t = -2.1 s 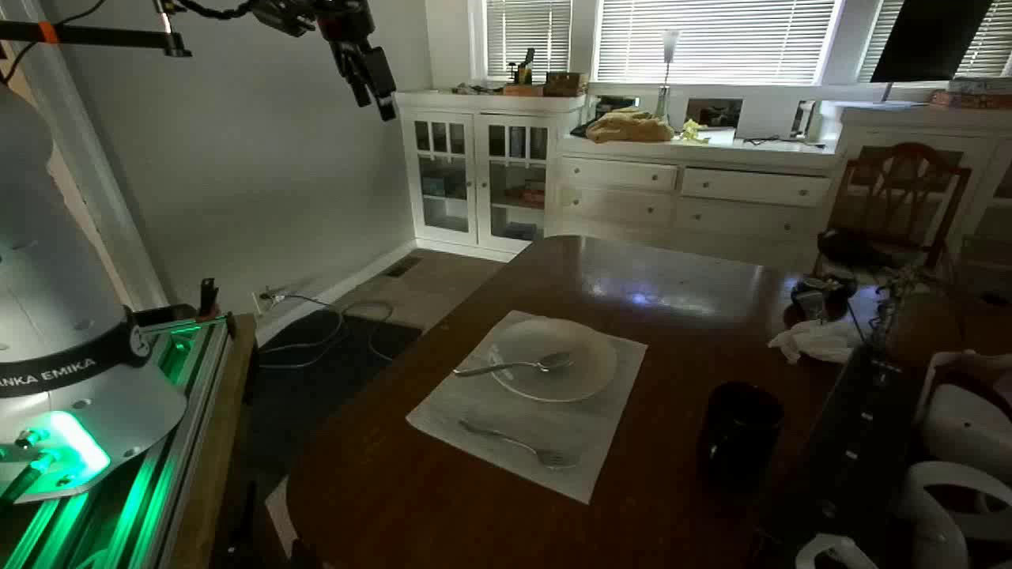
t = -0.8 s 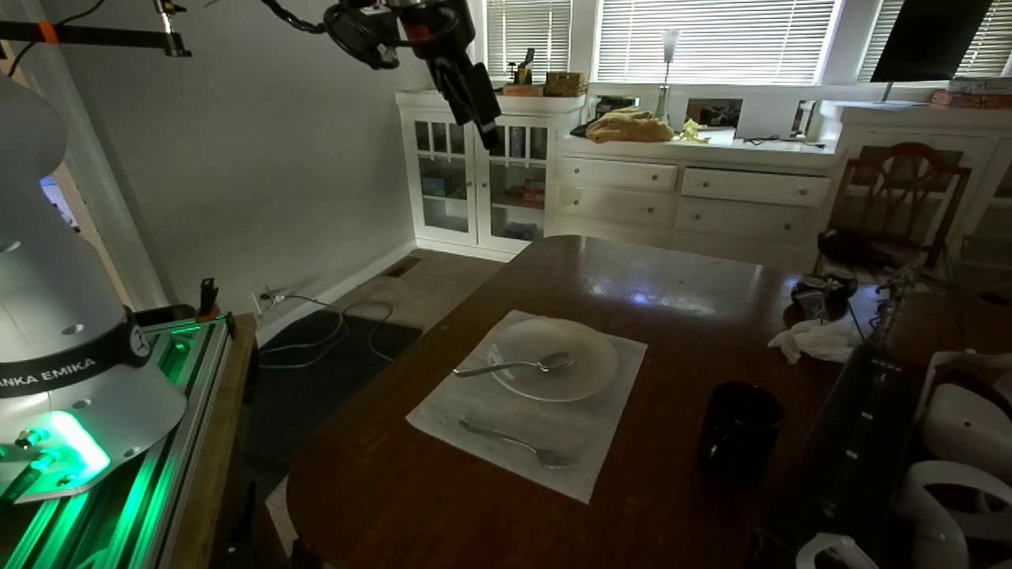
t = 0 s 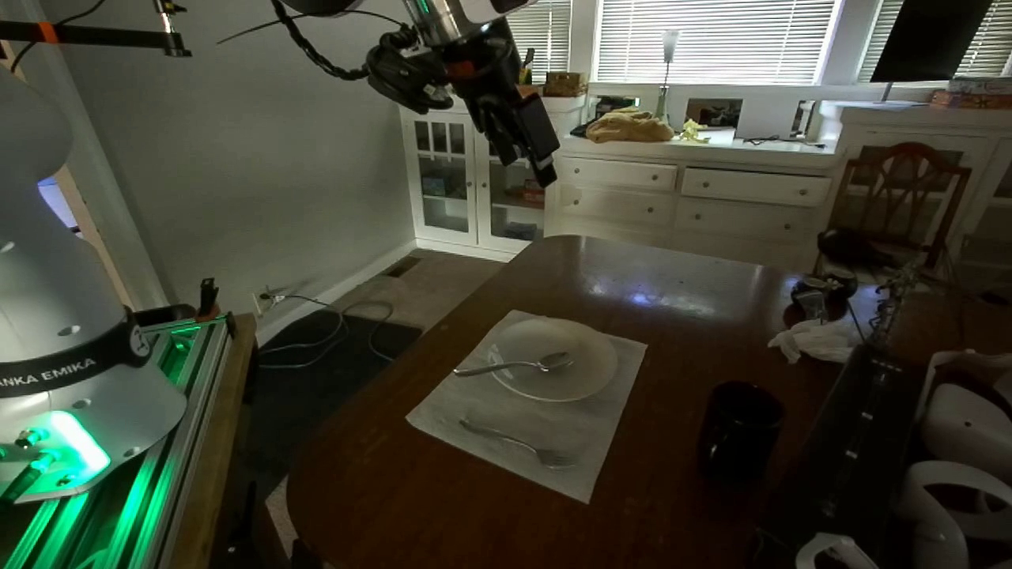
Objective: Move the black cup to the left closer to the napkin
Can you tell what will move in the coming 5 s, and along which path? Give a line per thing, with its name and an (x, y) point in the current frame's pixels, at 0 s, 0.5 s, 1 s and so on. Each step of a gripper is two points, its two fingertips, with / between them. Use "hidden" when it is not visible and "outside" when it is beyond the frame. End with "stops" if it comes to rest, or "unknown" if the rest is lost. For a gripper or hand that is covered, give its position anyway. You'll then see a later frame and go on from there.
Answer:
gripper: (548, 183)/(512, 165) (604, 223)/(552, 207) (658, 267)/(598, 252) (678, 275)/(615, 260) (728, 343)/(662, 321) (733, 416)/(668, 380) (748, 467)/(680, 420) (751, 462)/(686, 418) (737, 454)/(706, 434) (727, 452)/(712, 442) (722, 448)/(709, 438)

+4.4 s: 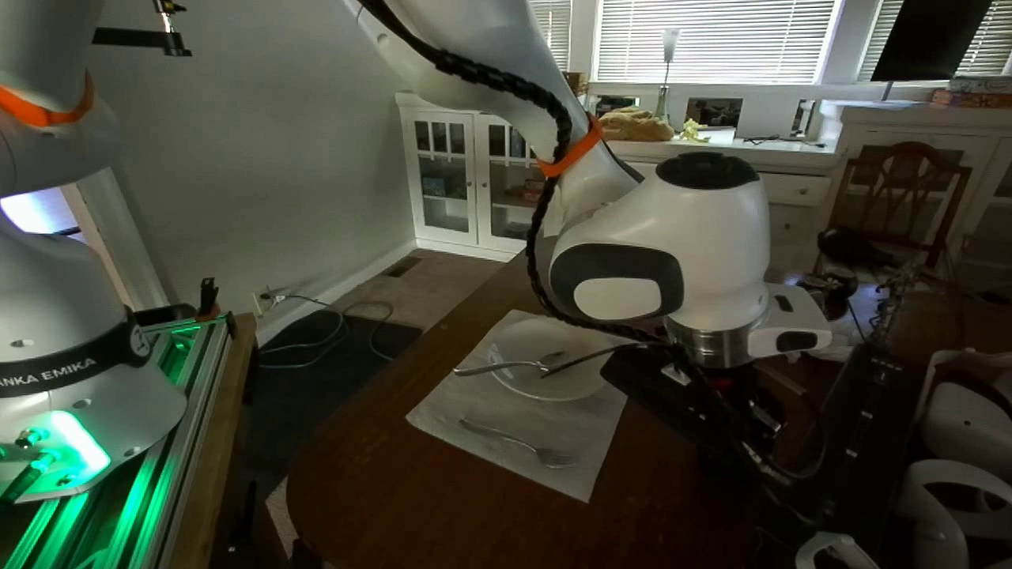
black cup: (738, 433) (732, 424) (726, 414) (672, 444) (648, 465) (618, 469) (569, 477) (532, 467) (533, 437) (525, 435) (518, 436)
gripper: (731, 455)/(709, 440) (725, 451)/(712, 441) (695, 423)/(684, 413) (632, 448)/(623, 436) (602, 458)/(598, 444) (582, 462)/(579, 448) (525, 470)/(525, 456) (487, 455)/(489, 442) (493, 425)/(495, 414) (486, 422)/(487, 412) (473, 433)/(476, 423)

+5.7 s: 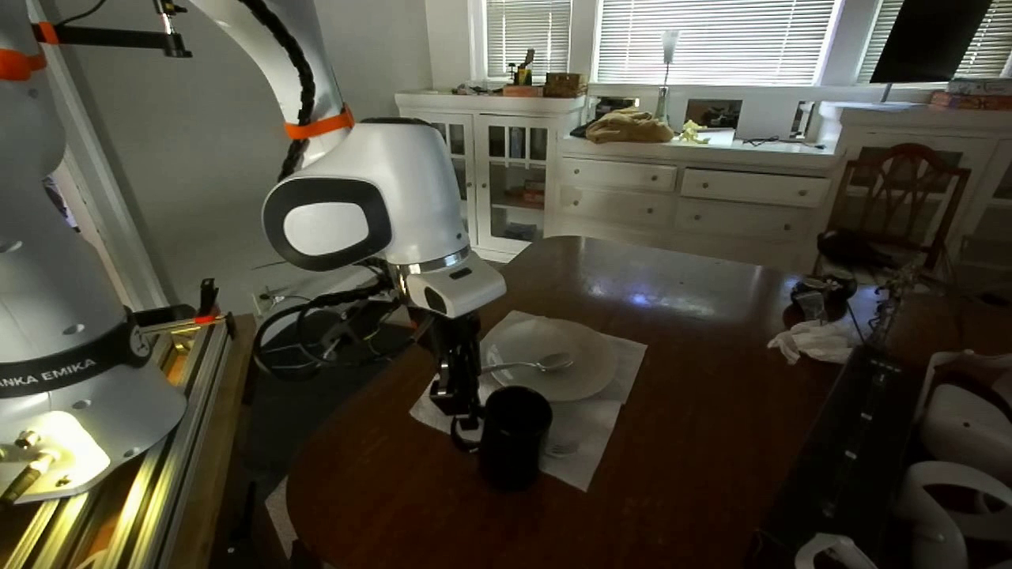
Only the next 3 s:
gripper: (472, 425)/(474, 415) (471, 434)/(475, 424) (471, 446)/(475, 435) (471, 433)/(475, 423) (470, 433)/(474, 423) (459, 443)/(470, 415) (451, 436)/(470, 389)

